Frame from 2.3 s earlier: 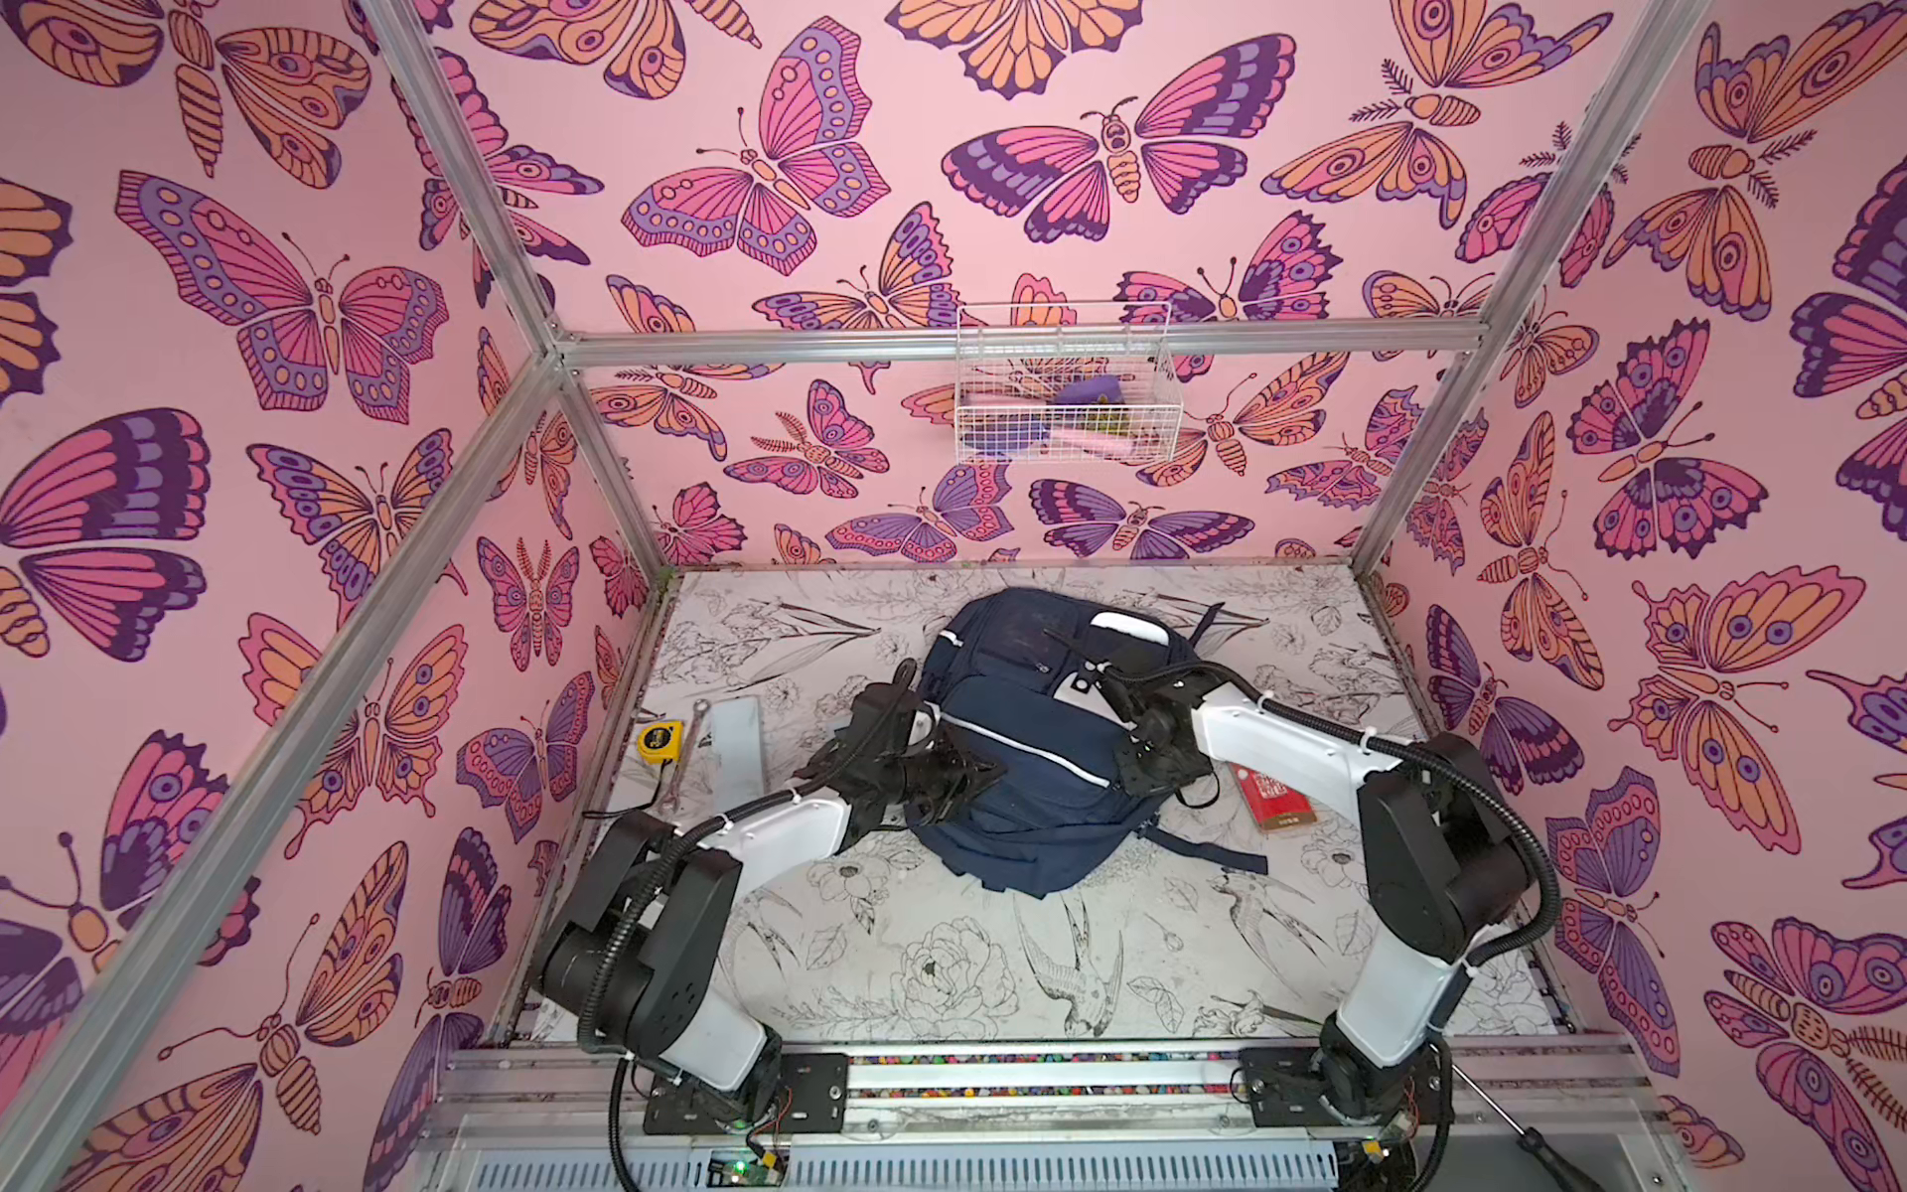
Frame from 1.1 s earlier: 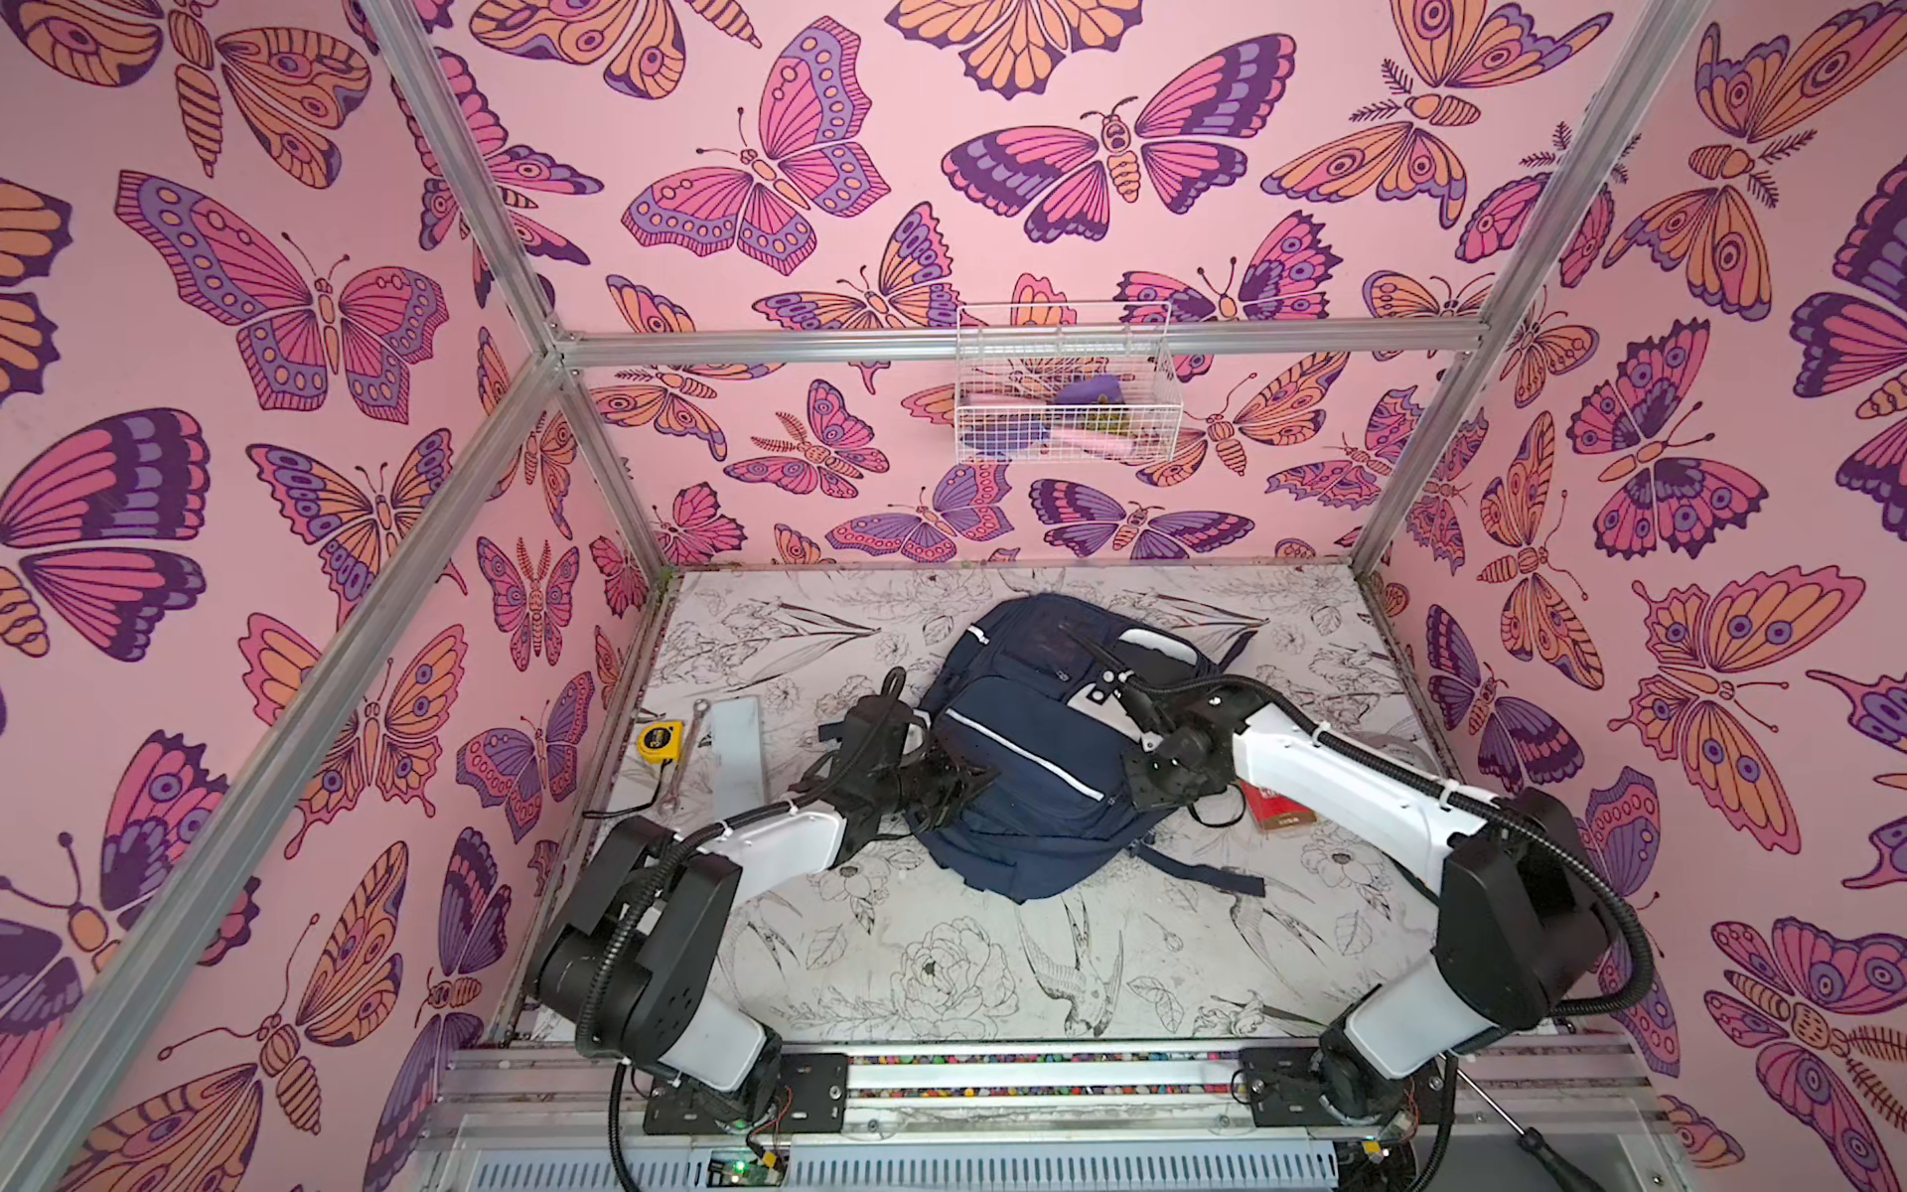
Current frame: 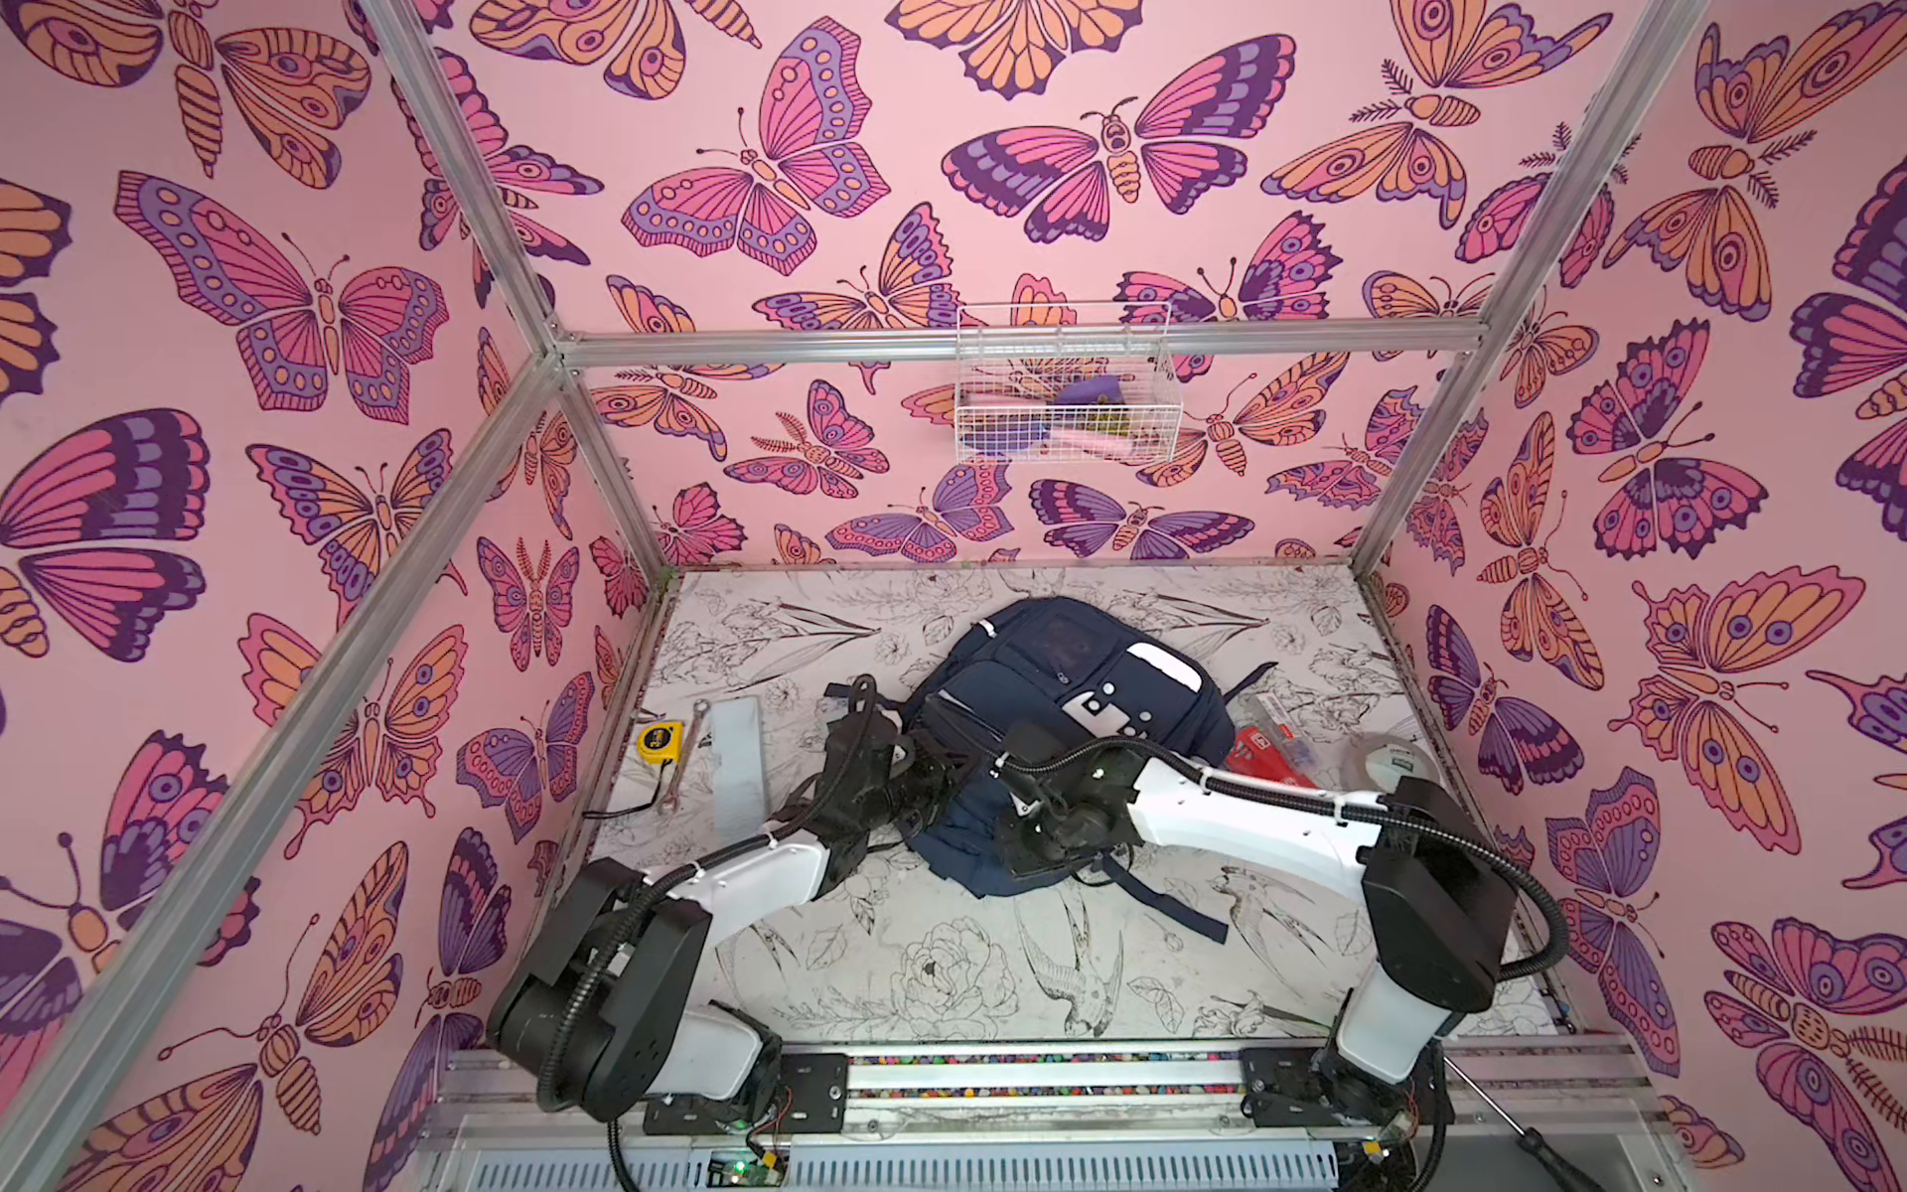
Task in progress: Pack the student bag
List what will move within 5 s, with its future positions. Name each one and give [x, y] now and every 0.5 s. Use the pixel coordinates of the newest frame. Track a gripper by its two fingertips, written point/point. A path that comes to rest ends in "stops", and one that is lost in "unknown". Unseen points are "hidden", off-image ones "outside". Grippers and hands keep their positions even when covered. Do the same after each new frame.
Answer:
navy blue backpack: [1055, 739] [989, 736] [989, 736] [998, 732] [1018, 731] stops
robot's left gripper: [975, 758]/[976, 757] [978, 780]/[988, 765] [891, 768]/[924, 732] [912, 780]/[926, 765] [952, 729]/[953, 727] [974, 740]/[974, 738] [934, 752]/[965, 721] [823, 810]/[888, 776] [812, 796]/[878, 766] [815, 818]/[880, 789] [820, 817]/[875, 793]
robot's right gripper: [1015, 857]/[1018, 857] [1064, 814]/[1067, 814] [1072, 821]/[1075, 821] [1073, 821]/[1076, 820] [1057, 820]/[1059, 819] [960, 814]/[963, 813] [972, 829]/[1011, 820] [1055, 820]/[1119, 812] [1064, 814]/[1129, 806] stops

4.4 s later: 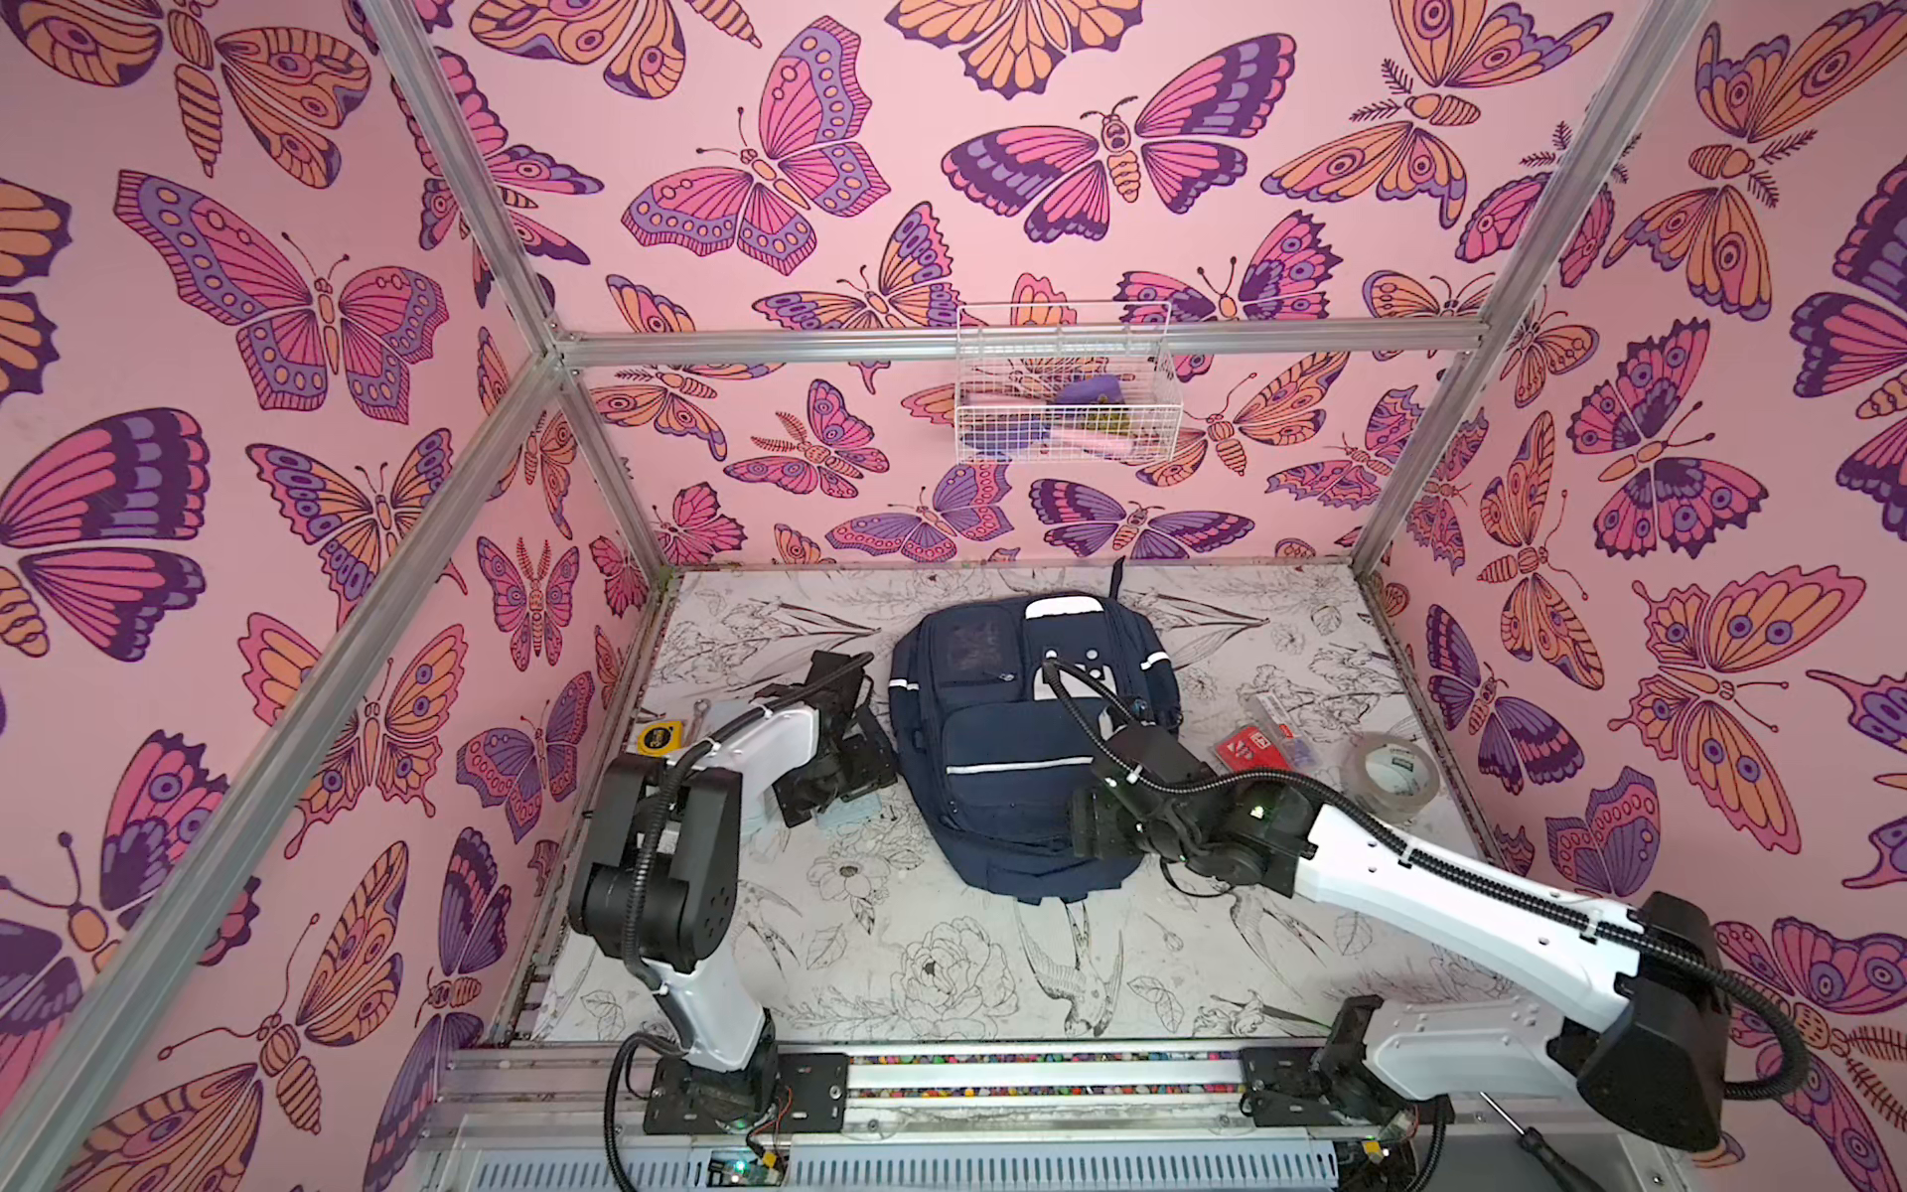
light blue calculator: [843, 781] [843, 781] [913, 742] [1001, 694] [1040, 700] [1095, 709] [1150, 718] [1220, 785] [1227, 802] [1174, 806] [1118, 802]
robot's left gripper: [813, 813]/[879, 785] [819, 817]/[875, 793] [839, 801]/[895, 779] [956, 744]/[1014, 741] [992, 750]/[1051, 754] [1003, 752]/[1060, 757] [987, 735]/[1058, 765] [1016, 777]/[1068, 824] [1044, 785]/[1044, 786] [1041, 720]/[1042, 722] [1030, 721]/[1031, 721]
robot's right gripper: [1066, 813]/[1132, 805] [1074, 816]/[1136, 808] [1093, 782]/[1150, 784] [1045, 710]/[1088, 725] [1043, 727]/[1068, 739] [1052, 728]/[1060, 732] [1153, 736]/[1162, 741] [1225, 810]/[1235, 816] [1232, 821]/[1242, 827] [1195, 827]/[1204, 832] [1100, 784]/[1106, 790]

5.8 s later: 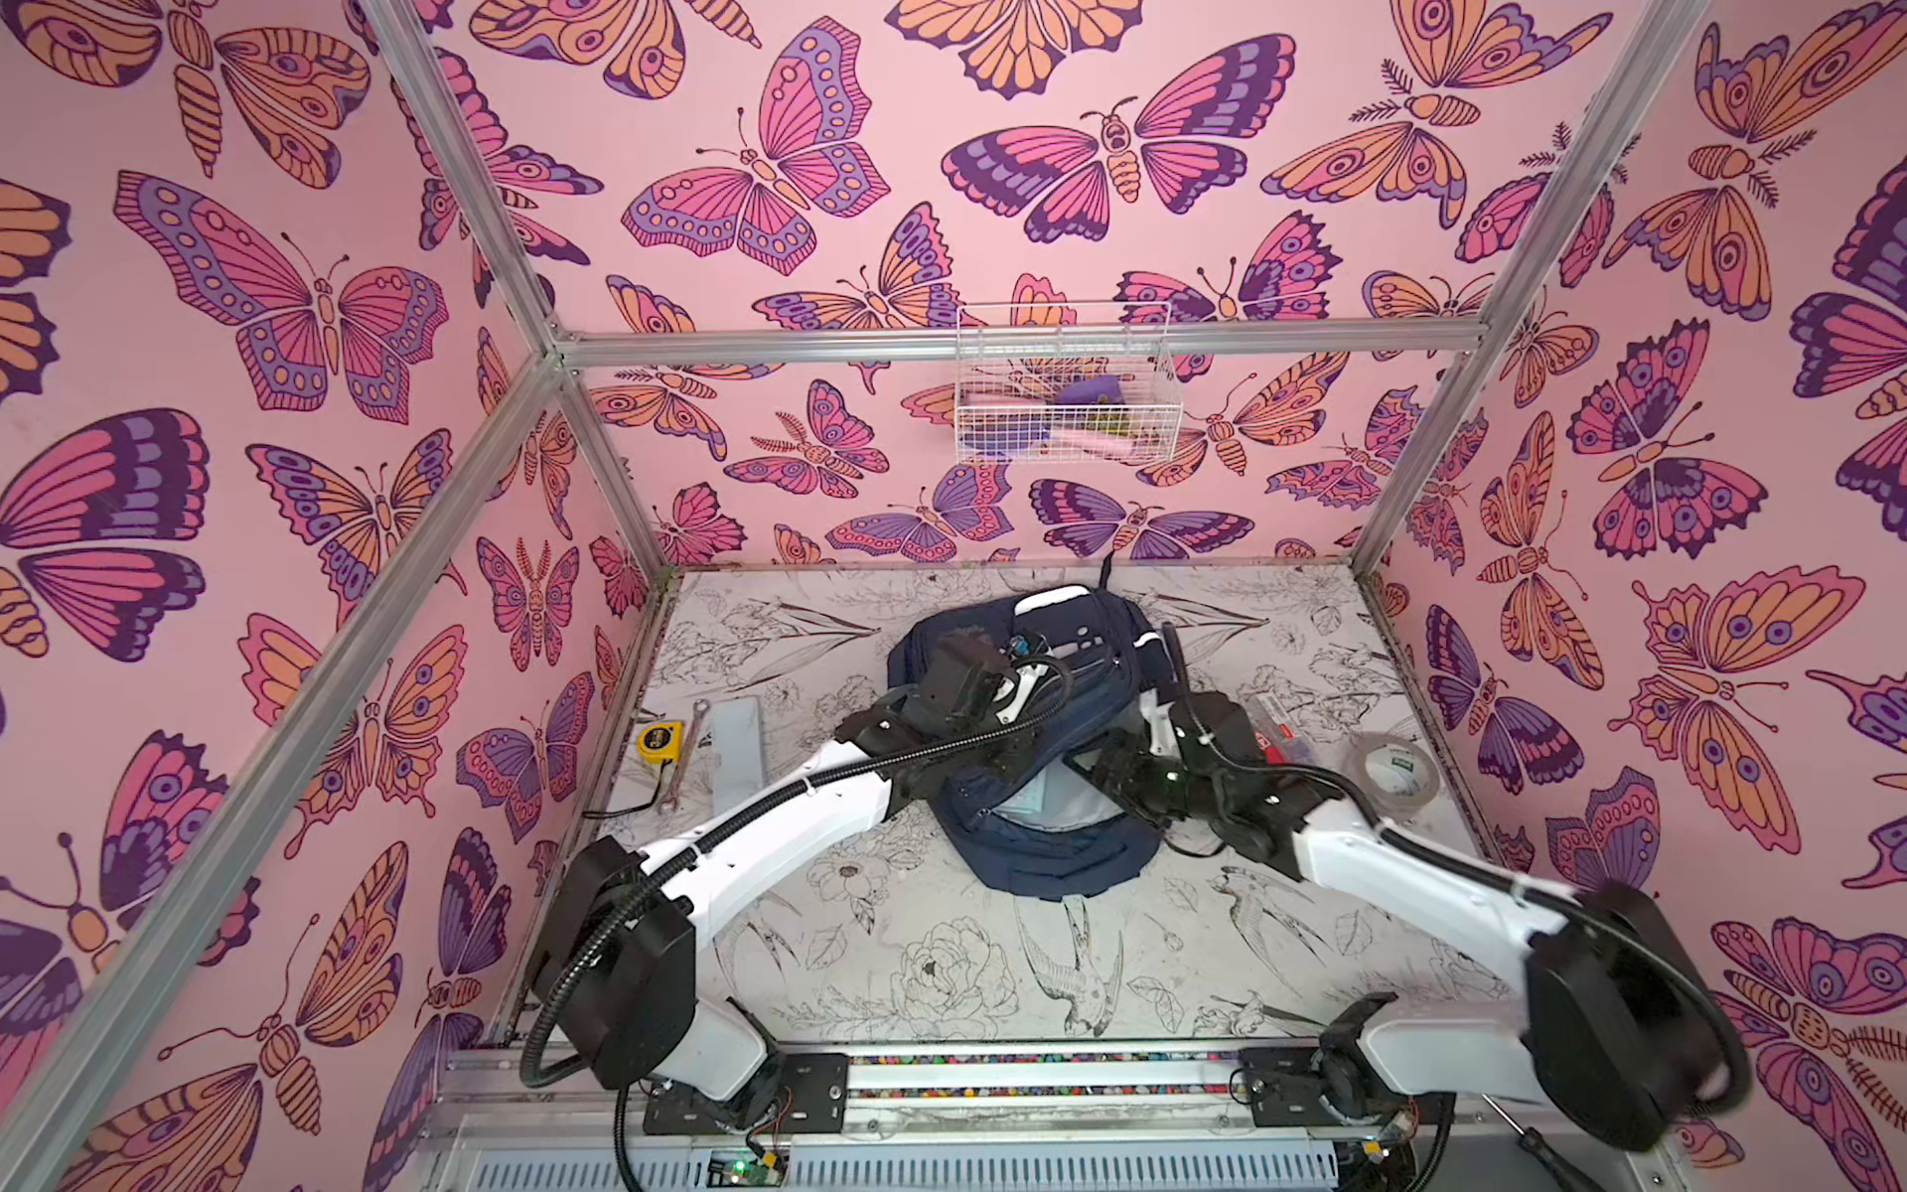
pale blue pencil case: [736, 760] [736, 760] hidden [733, 781] [733, 781] [740, 776] hidden hidden [980, 682] [976, 695] [1017, 693]
robot's left gripper: [1029, 722]/[1031, 723] [994, 717]/[1048, 737] [763, 751]/[836, 721] [715, 816]/[775, 769] [719, 833]/[775, 795] [733, 823]/[774, 796] [858, 776]/[900, 758] [929, 782]/[971, 775] [950, 773]/[992, 770] [954, 776]/[995, 772] [962, 785]/[1004, 777]
robot's right gripper: [1064, 758]/[1097, 784] [1251, 783]/[1318, 823] [1225, 780]/[1296, 814] [1190, 780]/[1258, 811] [1186, 773]/[1255, 806] [1179, 770]/[1247, 802] [1143, 737]/[1193, 766] [1063, 745]/[1112, 762] [983, 729]/[1026, 739] [967, 722]/[997, 730] [980, 727]/[995, 731]

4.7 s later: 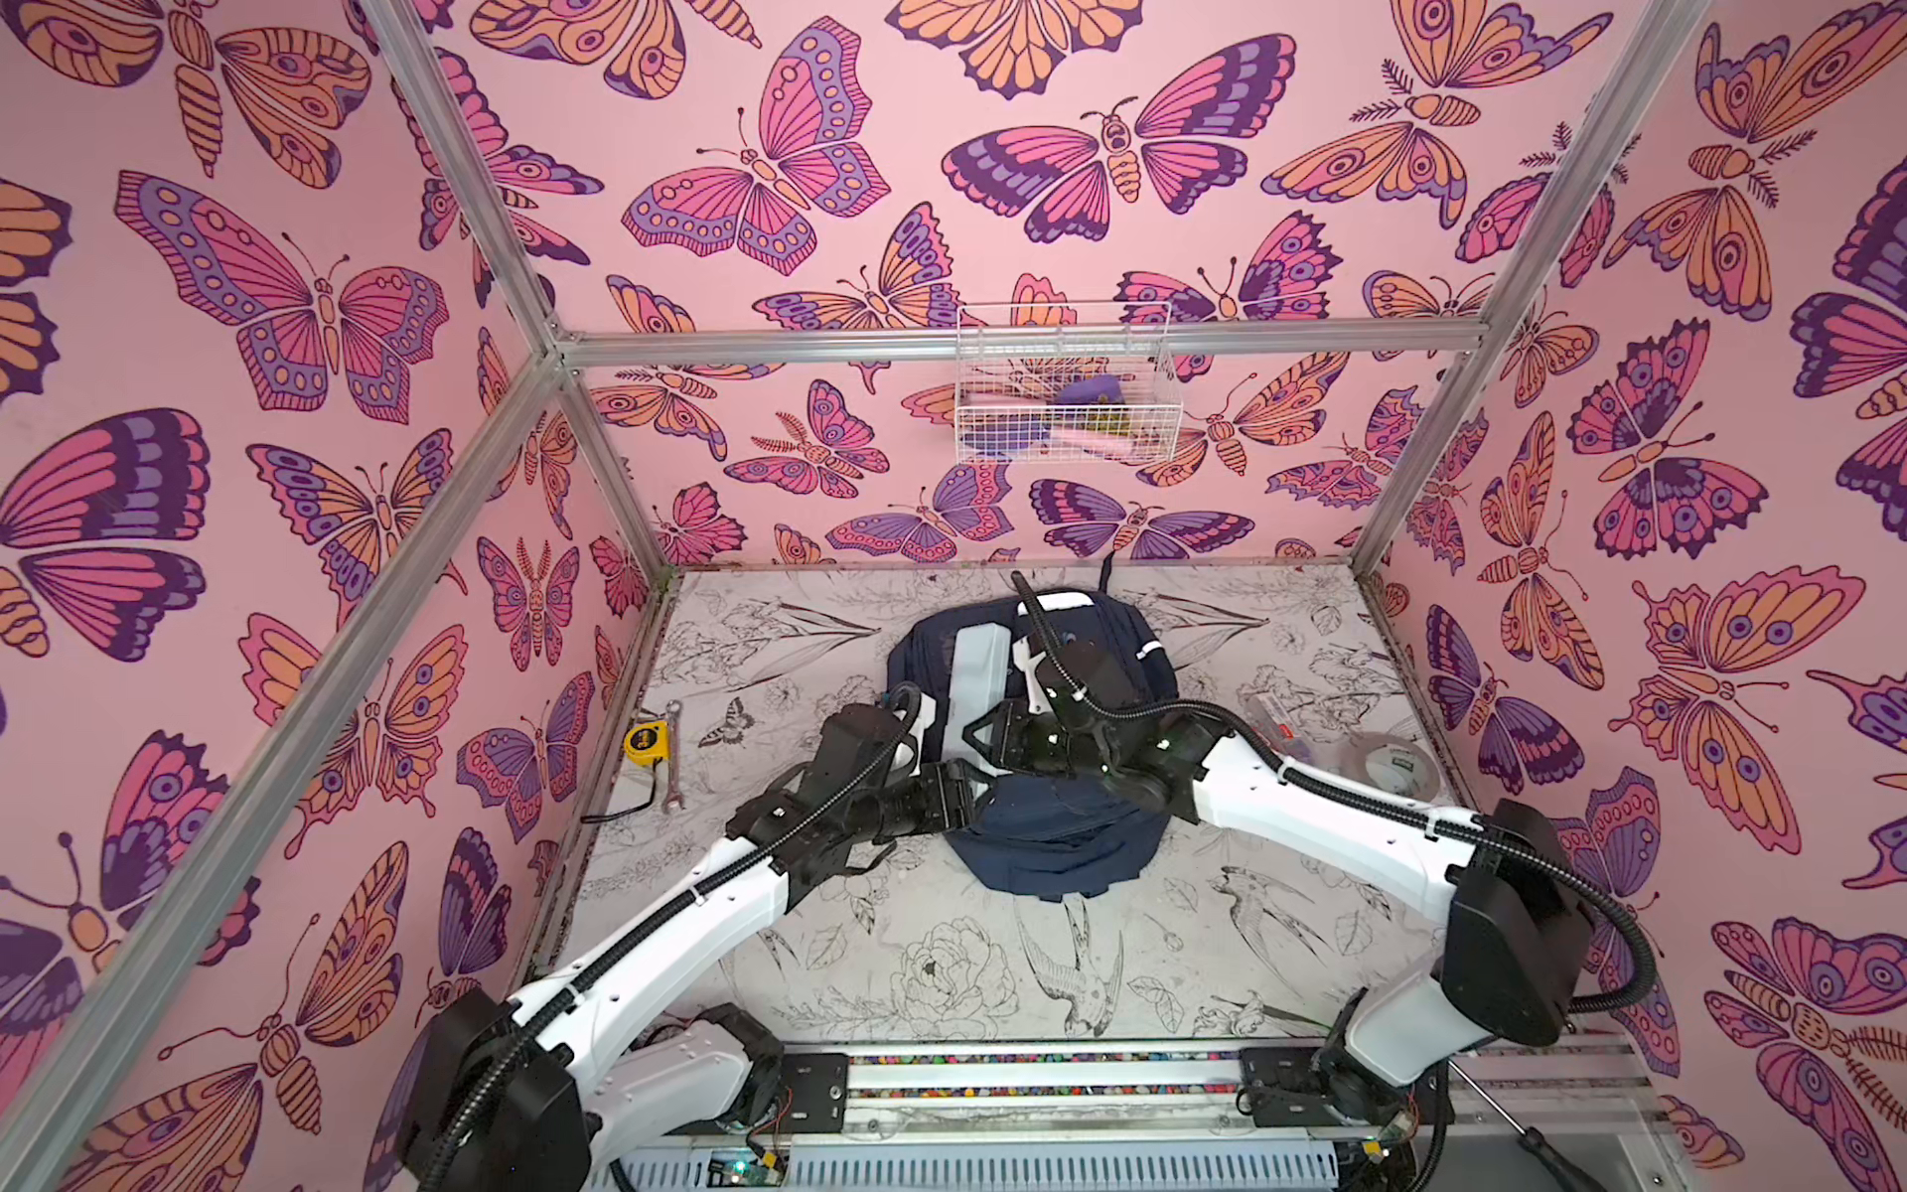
pale blue pencil case: [974, 700] [1046, 688] [1055, 710] [1127, 732] [1219, 754] [1215, 765] [1184, 770] [1154, 776] [1120, 778] [1080, 780] [1064, 781]
robot's left gripper: [952, 790]/[992, 784] [956, 758]/[993, 746] [1006, 743]/[1019, 725] [1005, 738]/[1036, 724] [1023, 789]/[1068, 817] [1032, 788]/[1057, 811] [1038, 757]/[1039, 758] [1023, 733]/[1024, 734] stops
robot's right gripper: [968, 733]/[983, 737] [1034, 710]/[1048, 715] [1037, 746]/[1046, 749] [1135, 736]/[1146, 744] [1216, 762]/[1226, 775] [1217, 773]/[1227, 786] [1218, 777]/[1229, 790] [1160, 796]/[1171, 806] [1114, 773]/[1126, 782] [1075, 760]/[1086, 768] [1038, 725]/[1065, 749]

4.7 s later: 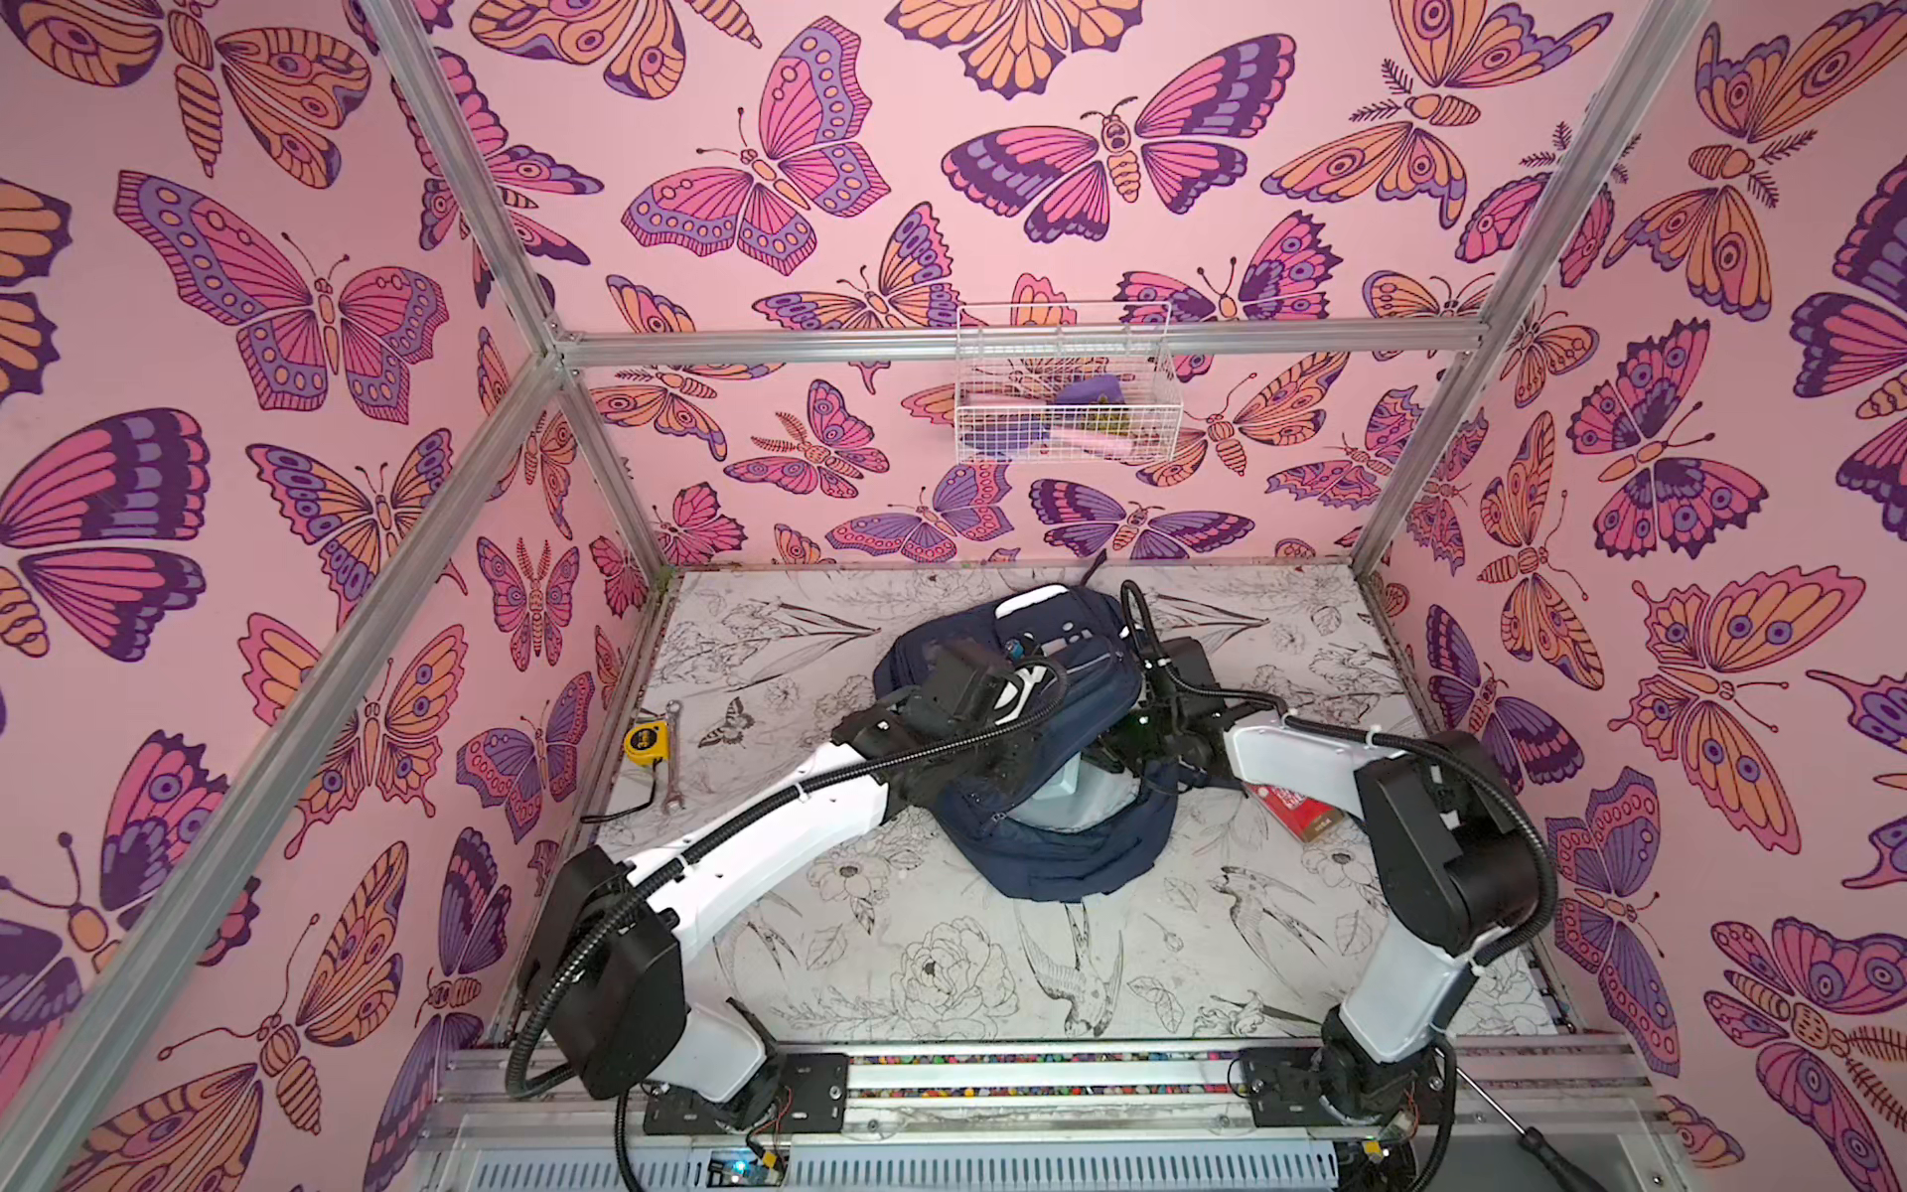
navy blue backpack: [1031, 739] [1022, 736] [1059, 751] [1078, 760] [1045, 729] [1034, 718] [1034, 718] [1041, 718] [1054, 718] [1065, 720] [1070, 721]
robot's left gripper: [1028, 737]/[1029, 737] [1027, 739]/[1028, 739] [1000, 760]/[1045, 767] [931, 831]/[979, 810] [940, 797]/[968, 766] [931, 728]/[951, 705] [923, 760]/[952, 736] [962, 746]/[965, 743] [994, 724]/[997, 721] [1011, 726]/[1013, 722] [1015, 732]/[1017, 728]
robot's right gripper: [1054, 739]/[1064, 748] [1071, 728]/[1113, 757] [1209, 804]/[1286, 838] [1193, 829]/[1257, 850] [1131, 780]/[1159, 784] [1119, 754]/[1173, 753] [1145, 781]/[1216, 789] [1143, 808]/[1146, 809] [1016, 809]/[1036, 807] [988, 808]/[1016, 811] [1009, 793]/[1029, 799]

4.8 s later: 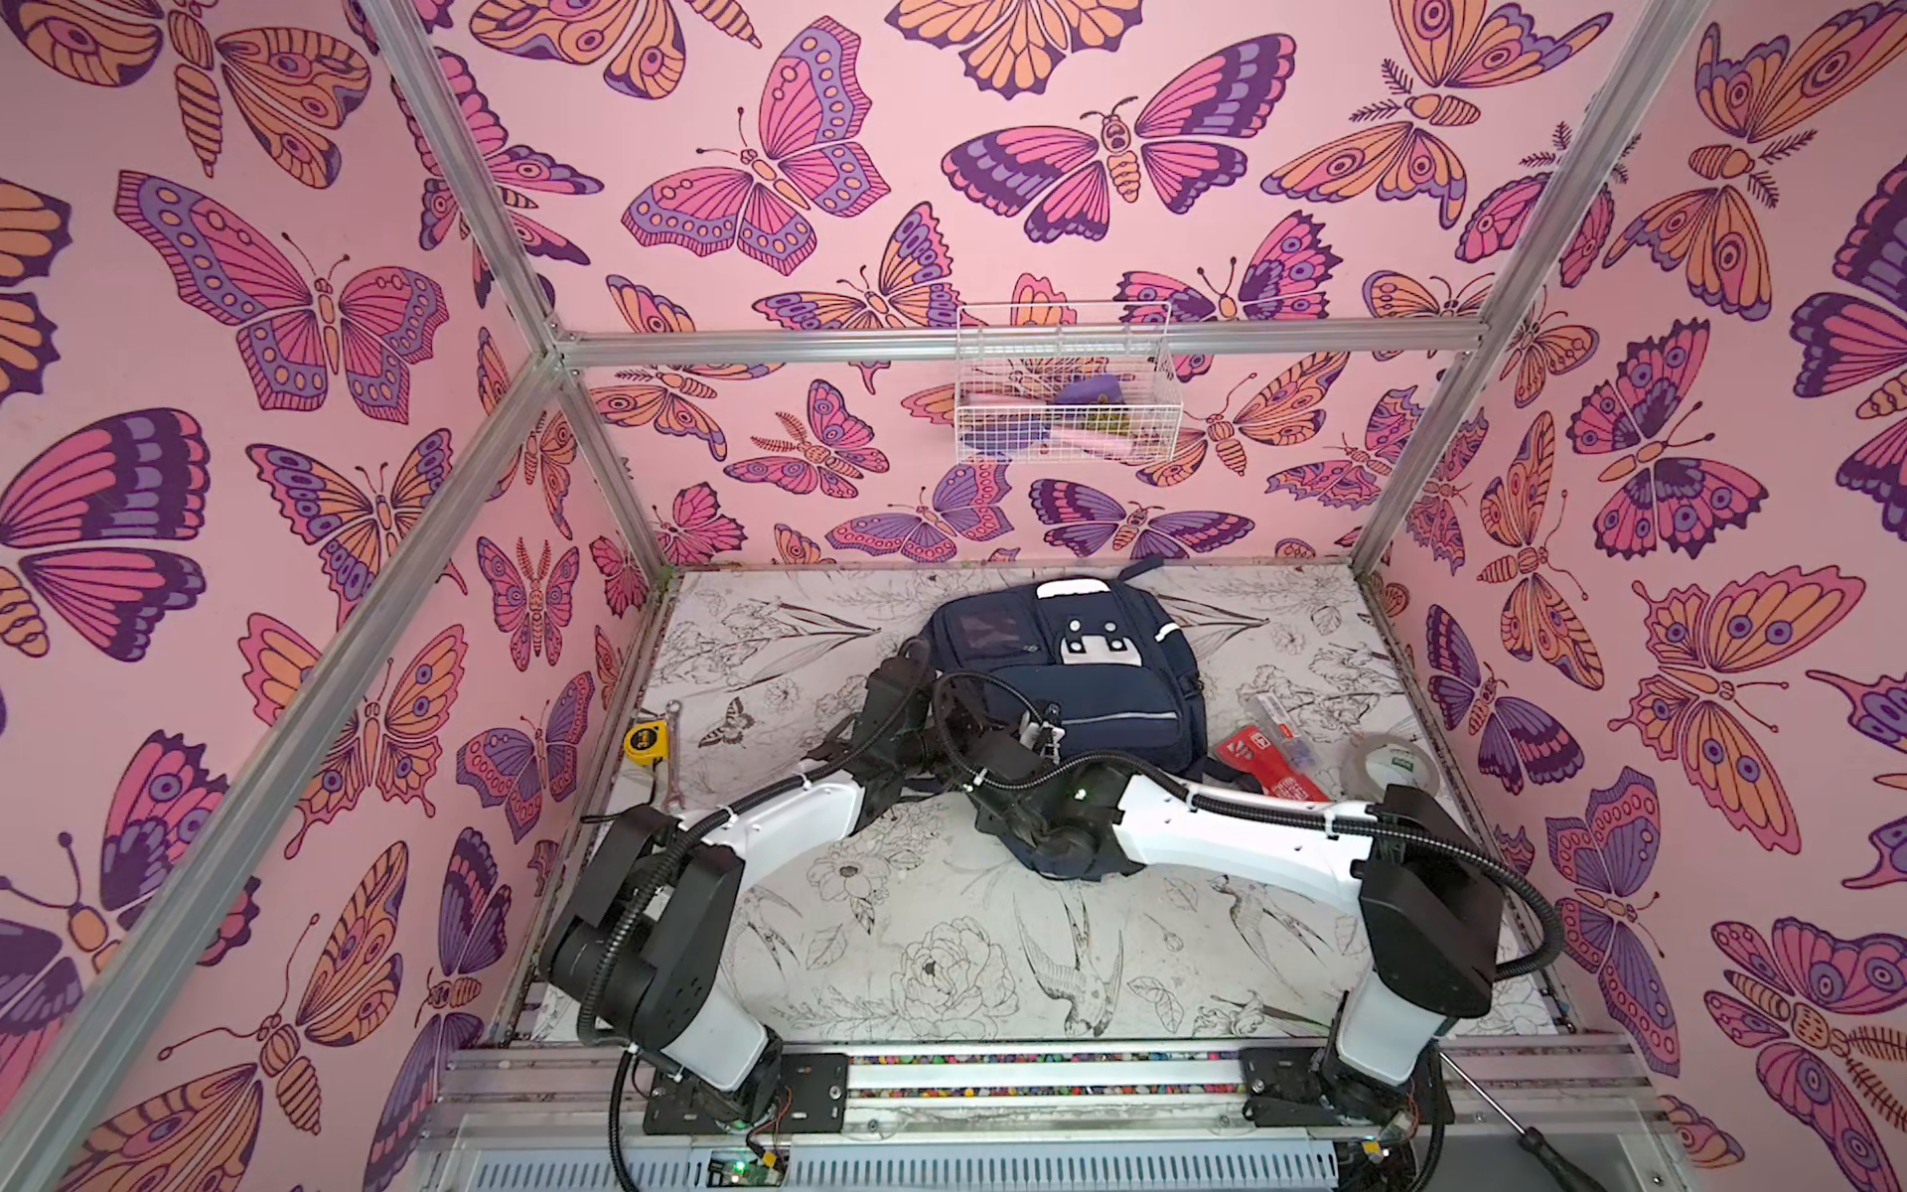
robot's left gripper: [1013, 730]/[1015, 727] [1016, 735]/[1018, 732] [1019, 739]/[1021, 736] [1019, 739]/[1021, 735] [1018, 742]/[1020, 739] [1000, 772]/[1026, 739] [981, 799]/[992, 782] [1008, 788]/[1014, 778] [1023, 746]/[1023, 745] stops
robot's right gripper: [994, 795]/[1023, 802] [1029, 798]/[1039, 801] [1019, 795]/[1055, 803] [1058, 792]/[1061, 793] [1074, 802]/[1074, 803] [1039, 809]/[1067, 815] [1040, 809]/[1059, 812] [1040, 813]/[1058, 816] [1040, 794]/[1071, 803] [1030, 793]/[1053, 802] [1038, 797]/[1051, 801]

